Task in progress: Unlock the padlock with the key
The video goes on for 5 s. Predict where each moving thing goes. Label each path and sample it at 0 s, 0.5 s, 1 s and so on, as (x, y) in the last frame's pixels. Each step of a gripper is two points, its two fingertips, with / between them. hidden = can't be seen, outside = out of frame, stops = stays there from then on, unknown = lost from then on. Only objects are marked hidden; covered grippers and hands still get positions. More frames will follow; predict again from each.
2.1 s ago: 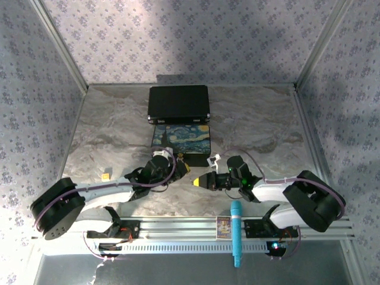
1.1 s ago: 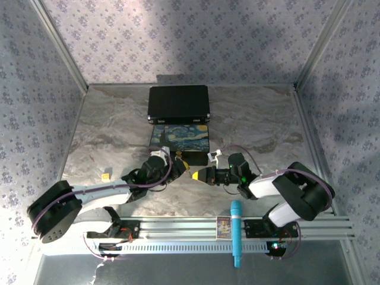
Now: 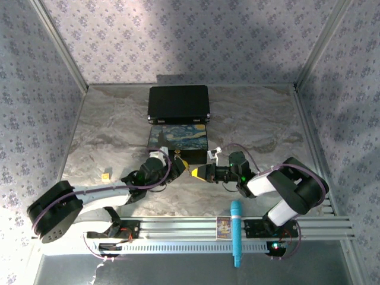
brass padlock: (183, 162) (183, 163) (183, 163) (184, 165) (185, 168) (184, 170) stops
robot's left gripper: (185, 166)/(186, 165) (185, 165)/(186, 165) (185, 166)/(186, 165) (186, 168)/(187, 168) (188, 170)/(189, 170) (186, 174)/(187, 173) stops
robot's right gripper: (193, 172)/(193, 172) (192, 172)/(192, 172) (192, 171)/(192, 172) (193, 172)/(193, 172) (191, 169)/(191, 169) (196, 177)/(198, 179) (198, 184)/(200, 184) (192, 180)/(193, 180) (194, 178)/(197, 178) (199, 182)/(210, 177) (188, 185)/(195, 178)

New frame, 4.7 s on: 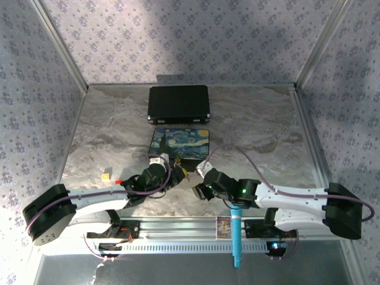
brass padlock: (183, 170) (182, 171) (181, 172) (182, 172) (183, 172) (182, 172) (181, 173) (179, 174) (180, 176) stops
robot's left gripper: (184, 173)/(185, 173) (184, 174)/(185, 173) (183, 174)/(184, 174) (185, 174)/(186, 173) (184, 174)/(185, 174) (184, 175)/(185, 174) (183, 175)/(184, 175) (181, 177)/(182, 176) (181, 179)/(182, 179) stops
robot's right gripper: (195, 186)/(204, 179) (185, 183)/(190, 177) (186, 181)/(187, 180) (188, 181)/(190, 179) (189, 181)/(191, 179) (191, 181)/(191, 181) (193, 178)/(196, 177) (192, 183)/(198, 180) (185, 188)/(192, 180) (185, 185)/(187, 181) (183, 186)/(184, 185)

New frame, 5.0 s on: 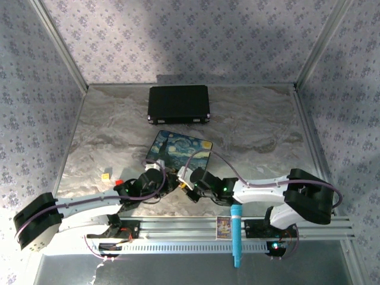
Starry Night tin box: (179, 155) (178, 155) (177, 154) (177, 157) (176, 157) (174, 156) (173, 156) stops
brass padlock: (179, 178) (178, 177) (178, 176) (175, 182) (172, 183) (169, 183) (168, 184) stops
small metal key: hidden hidden (183, 184) (180, 189) hidden hidden hidden hidden (172, 193) stops
robot's left gripper: (179, 181)/(180, 180) (180, 180)/(181, 179) (179, 180)/(179, 179) (176, 185)/(177, 185) (168, 183)/(169, 183) (167, 182)/(172, 181) (164, 181)/(166, 180) (170, 187)/(171, 186) stops
robot's right gripper: (183, 186)/(184, 185) (185, 187)/(188, 183) (189, 185)/(200, 177) (199, 161)/(217, 163) (194, 161)/(212, 163) (193, 159)/(210, 162) (192, 160)/(208, 162) (192, 156)/(210, 155) (191, 175)/(205, 165) (176, 198)/(182, 188) (171, 193)/(176, 186)

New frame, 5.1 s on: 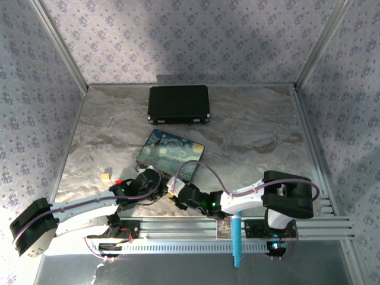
Starry Night tin box: (170, 157) (169, 157) (168, 157) (168, 157) (167, 157) (167, 158) (164, 158) (158, 158) (155, 157) (152, 156) (152, 155)
brass padlock: (166, 186) (165, 184) (166, 183) (165, 183) (164, 183) (164, 184) (161, 185) (157, 187) (153, 187) stops
small metal key: (170, 193) (170, 191) (170, 190) (169, 190) (169, 190) (168, 190) (166, 192) (162, 195) hidden hidden hidden
robot's left gripper: (171, 186)/(172, 185) (170, 184)/(171, 183) (170, 184)/(171, 183) (167, 184)/(170, 182) (167, 184)/(169, 182) (166, 185)/(169, 182) (165, 186)/(166, 186) (160, 189)/(161, 188) (153, 188)/(155, 187) (147, 189)/(153, 187) (144, 189)/(147, 189)
robot's right gripper: (172, 192)/(176, 186) (172, 188)/(173, 187) (172, 189)/(172, 189) (173, 191)/(173, 191) (173, 191)/(173, 191) (173, 191)/(173, 191) (169, 195)/(174, 190) (176, 174)/(191, 170) (177, 161)/(192, 160) (176, 158)/(190, 158) (175, 158)/(190, 158)

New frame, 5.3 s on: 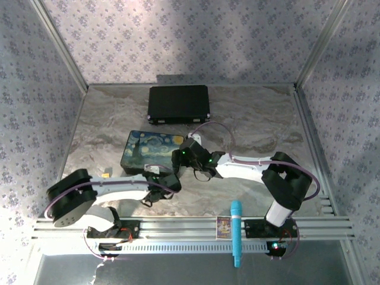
robot's left gripper: (146, 189)/(151, 189) (154, 188)/(158, 188) (155, 189)/(160, 190) (157, 191)/(160, 191) (154, 190)/(156, 191) (153, 191)/(158, 192) (156, 192)/(156, 192) (155, 192)/(159, 192) (157, 187)/(172, 190) (134, 168)/(158, 168) (116, 169)/(139, 164)
robot's right gripper: (176, 156)/(191, 156) (179, 152)/(194, 153) (180, 151)/(194, 153) (179, 151)/(193, 152) (178, 150)/(192, 152) (178, 150)/(192, 152) (177, 150)/(191, 152) (176, 151)/(190, 153) (176, 150)/(191, 152) (182, 152)/(202, 151) (169, 183)/(183, 177)

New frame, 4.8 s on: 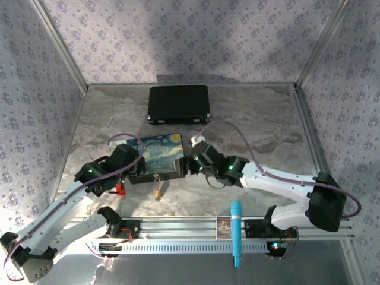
Starry Night tin box: (156, 158) (156, 158) (156, 158) (156, 158) (157, 159) (164, 157) (170, 155) (170, 152) (170, 149) (169, 146) (168, 144)
brass padlock: (158, 190) (158, 190) (158, 190) (159, 190) (162, 189) (171, 186) (180, 183) (182, 181) (183, 178) (184, 176) (185, 174)
small metal key: (157, 199) (157, 199) hidden hidden (164, 201) (173, 198) (182, 195) (183, 191) (183, 188) (184, 185) (185, 183)
robot's left gripper: (116, 166)/(140, 163) (118, 169)/(139, 163) (118, 170)/(140, 163) (119, 171)/(140, 164) (122, 169)/(143, 164) (138, 155)/(159, 165) (155, 160)/(167, 171) (161, 164)/(169, 172) (165, 163)/(171, 168) (166, 160)/(172, 166) (167, 160)/(173, 166)
robot's right gripper: (178, 162)/(195, 158) (162, 192)/(175, 186) (153, 196)/(166, 189) (157, 193)/(165, 189) (164, 191)/(166, 190) (169, 187)/(171, 187) (180, 186)/(181, 186) (180, 183)/(182, 183) (180, 177)/(181, 178) (181, 172)/(182, 172) (181, 168)/(182, 169)

